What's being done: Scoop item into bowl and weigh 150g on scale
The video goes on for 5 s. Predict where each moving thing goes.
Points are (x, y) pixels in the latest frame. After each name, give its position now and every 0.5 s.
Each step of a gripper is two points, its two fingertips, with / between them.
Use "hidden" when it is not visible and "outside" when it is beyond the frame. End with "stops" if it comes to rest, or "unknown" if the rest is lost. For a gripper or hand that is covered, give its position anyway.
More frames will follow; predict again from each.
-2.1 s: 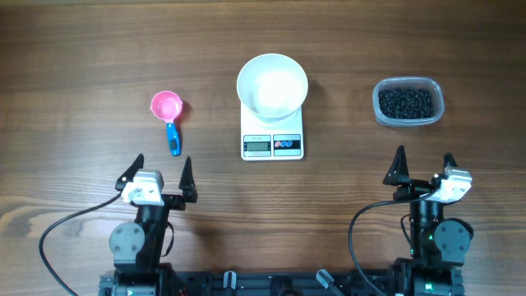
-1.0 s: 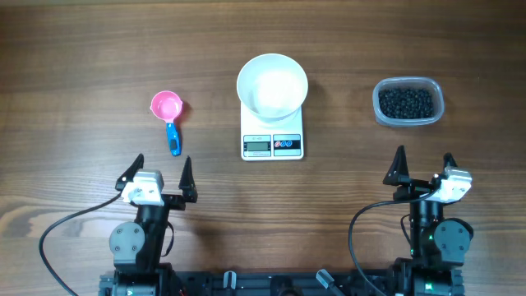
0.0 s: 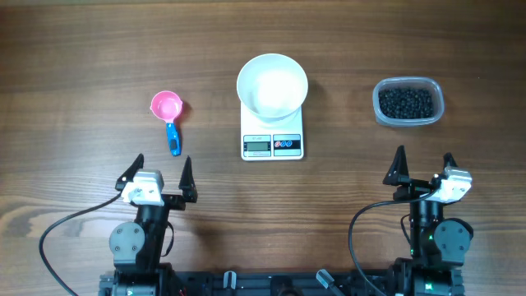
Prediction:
robot's left gripper: (143, 156)/(188, 159) (143, 156)/(188, 159) (143, 156)/(188, 159) (143, 156)/(188, 159) (143, 156)/(188, 159) (143, 156)/(188, 159) (143, 156)/(188, 159) (141, 153)/(186, 156) (143, 138)/(190, 145) (147, 97)/(189, 100) (143, 101)/(176, 95)
robot's right gripper: (401, 147)/(446, 154) (401, 147)/(446, 154) (401, 147)/(446, 154) (401, 147)/(446, 154) (401, 147)/(446, 154) (401, 147)/(446, 154) (401, 147)/(446, 154) (399, 148)/(444, 153) (388, 145)/(432, 144) (389, 119)/(432, 123) (366, 119)/(401, 123)

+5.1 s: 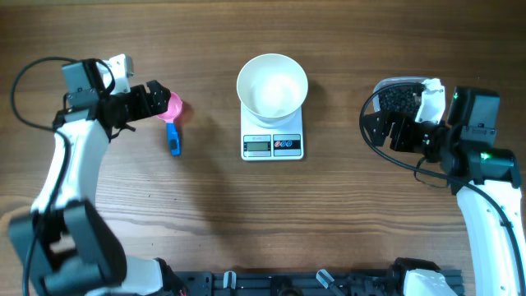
pink scoop with blue handle: (168, 118) (168, 118) (165, 114) (163, 94) (200, 79) (241, 88) (249, 94) (249, 94) (250, 95) (329, 80) (368, 106)
robot's left gripper: (139, 101)/(170, 94) (146, 113)/(168, 107) (167, 109)/(167, 109) (137, 80)/(138, 80) (199, 88)/(199, 88) (238, 99)/(238, 99) (242, 107)/(242, 106) (244, 107)/(244, 107) (242, 121)/(245, 93) (241, 93)/(255, 80) (283, 145)/(283, 145)
robot's right gripper: (365, 119)/(399, 123) (364, 120)/(398, 124) (363, 121)/(398, 125) (353, 99)/(376, 100) (268, 111)/(289, 106) (248, 108)/(268, 105) (259, 106)/(267, 105) (258, 107)/(265, 107) (261, 107)/(262, 107) (363, 89)/(363, 90) (376, 120)/(377, 120)

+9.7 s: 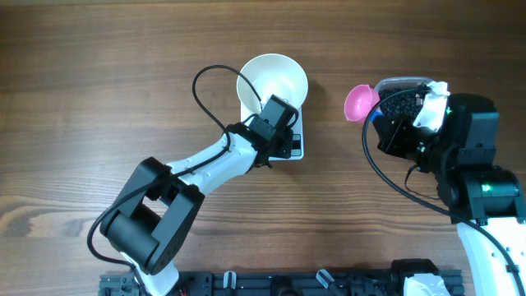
pink scoop with blue handle: (368, 108) (368, 108) (368, 108) (368, 108) (368, 108) (368, 108) (368, 108) (367, 109) (366, 111) (374, 104) (389, 106)
robot's left gripper: (281, 141)/(281, 141) (281, 142)/(281, 142) (279, 131)/(279, 131) (244, 138)/(244, 138) (227, 138)/(227, 138) (218, 139)/(218, 139) (219, 137)/(219, 137) (211, 120)/(227, 154) stops
robot's right gripper: (376, 120)/(377, 120) (376, 120)/(377, 120) (377, 120)/(377, 120) (377, 119)/(378, 119) (377, 119)/(378, 119) (377, 119)/(378, 119) (377, 119)/(378, 119) (376, 120)/(377, 120) (374, 121)/(375, 121) (381, 114)/(382, 114) (397, 115)/(398, 115)

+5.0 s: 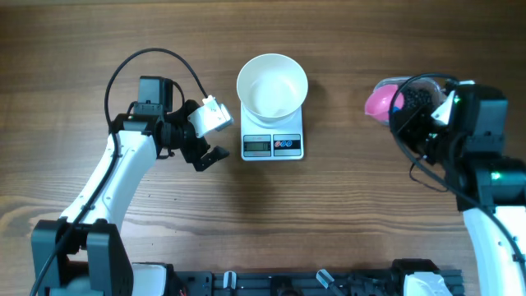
pink scoop with blue handle: (389, 106) (440, 76) (431, 86) (426, 93) (420, 97) (418, 101) (418, 102) (427, 102) (426, 97) (389, 82) (328, 55)
robot's right gripper: (397, 115)/(398, 115) (446, 78)/(447, 78) (432, 84)/(433, 84) (426, 89)/(427, 89) (405, 105)/(406, 105) (424, 110)/(424, 110) (409, 110)/(410, 110) (429, 115)/(430, 116) (437, 107)/(437, 108) (406, 103)/(406, 103) (342, 68)/(343, 68)

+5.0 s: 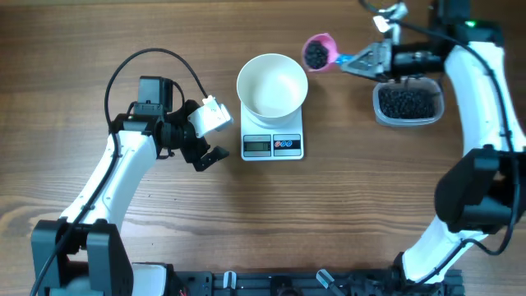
pink scoop with blue handle: (328, 55) (288, 84) (284, 68) (287, 60) (322, 44) (402, 55) (433, 84) (426, 96) (418, 99) (415, 101) (414, 100)
robot's right gripper: (342, 68)/(343, 68) (295, 92)/(296, 92) (288, 81)/(289, 81) (285, 80)/(286, 79) (305, 62)/(306, 61) (440, 68)/(441, 68) (433, 95)/(434, 95) (432, 97)/(432, 97) (410, 114)/(411, 113) stops

